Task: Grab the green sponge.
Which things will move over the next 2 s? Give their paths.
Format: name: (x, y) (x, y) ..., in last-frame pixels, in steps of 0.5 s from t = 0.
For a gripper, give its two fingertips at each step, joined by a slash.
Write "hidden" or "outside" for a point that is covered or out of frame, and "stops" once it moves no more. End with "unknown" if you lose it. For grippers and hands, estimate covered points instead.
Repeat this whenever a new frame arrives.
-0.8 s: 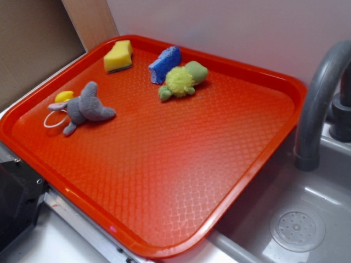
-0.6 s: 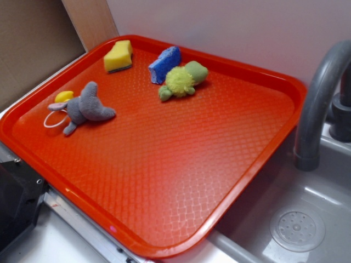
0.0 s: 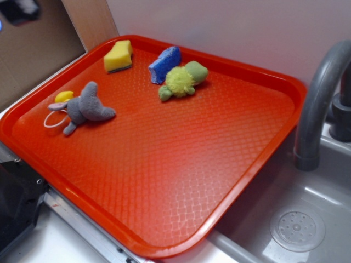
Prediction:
black robot gripper: (0, 35)/(22, 22) (51, 49)/(85, 34) (88, 55)/(121, 41) (104, 60)/(137, 49) (103, 65)/(132, 59)

